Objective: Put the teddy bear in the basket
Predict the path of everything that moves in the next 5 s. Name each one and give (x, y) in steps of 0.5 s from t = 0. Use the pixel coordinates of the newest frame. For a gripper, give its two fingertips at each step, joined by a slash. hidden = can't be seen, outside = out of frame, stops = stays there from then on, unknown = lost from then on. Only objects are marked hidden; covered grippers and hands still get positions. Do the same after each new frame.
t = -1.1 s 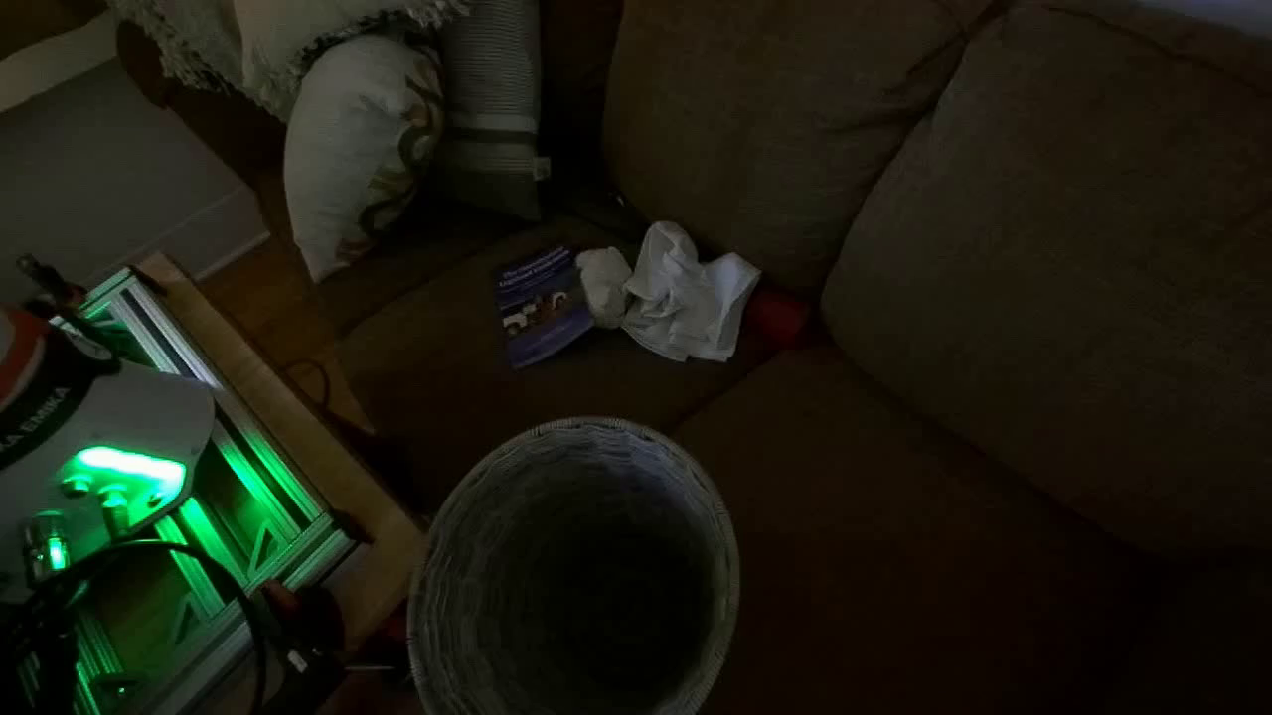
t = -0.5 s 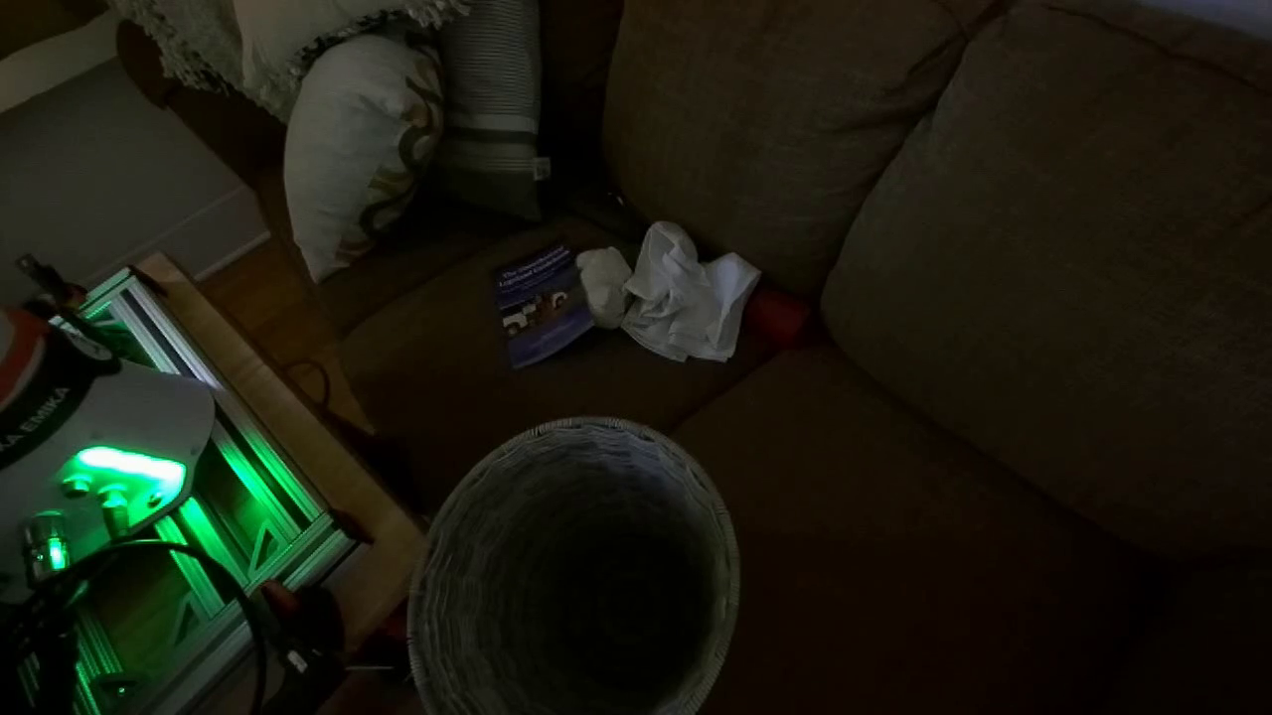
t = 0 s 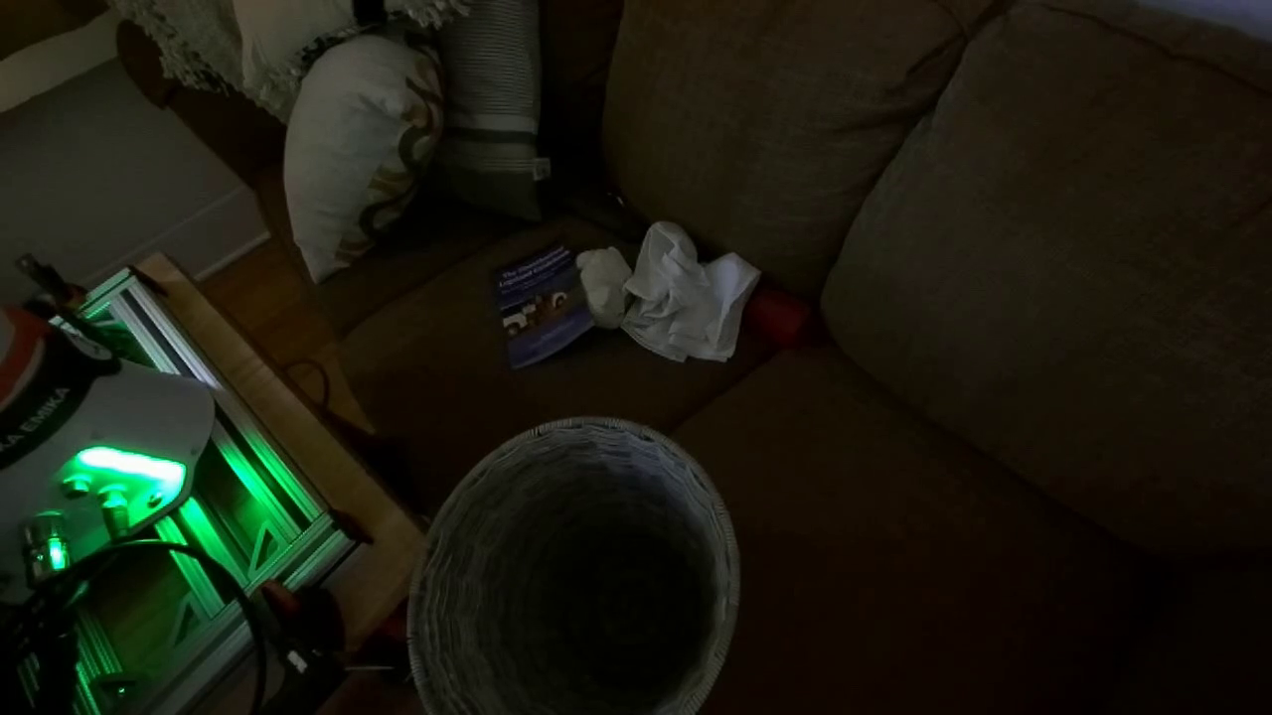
gripper: (370, 18)/outside (496, 181)/(455, 138) (511, 182)/(469, 141) (526, 206)/(468, 190) (538, 179)/(480, 185) (572, 158)/(515, 171) (619, 197)/(562, 204) (603, 266)/(549, 258) (619, 282)/(568, 268) (629, 295)/(592, 282) (614, 289)/(603, 286)

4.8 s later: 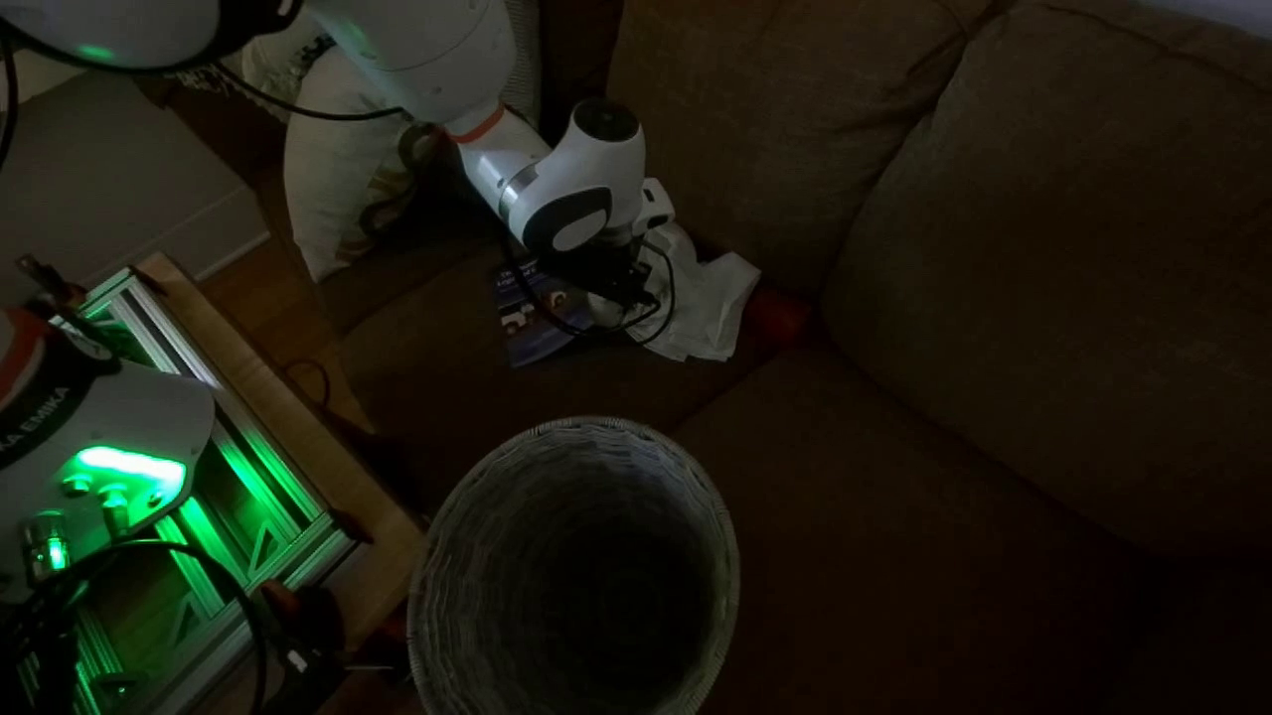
white teddy bear: (614, 292) (605, 271) (578, 236) (603, 255) (608, 258) (591, 250) (574, 242) (558, 227) (549, 218) (558, 219) (628, 254)
purple book: (543, 306) (539, 304) (537, 300) (539, 298) (539, 298) (530, 299) (522, 299) stops
gripper: (618, 295)/(597, 287) (602, 269)/(596, 268) (572, 226)/(563, 225) (586, 240)/(546, 235) (629, 256)/(578, 256) (628, 268)/(598, 267) (594, 262)/(582, 262) (555, 237)/(544, 238) (545, 224)/(535, 223) (530, 234)/(521, 232) (610, 266)/(604, 260)

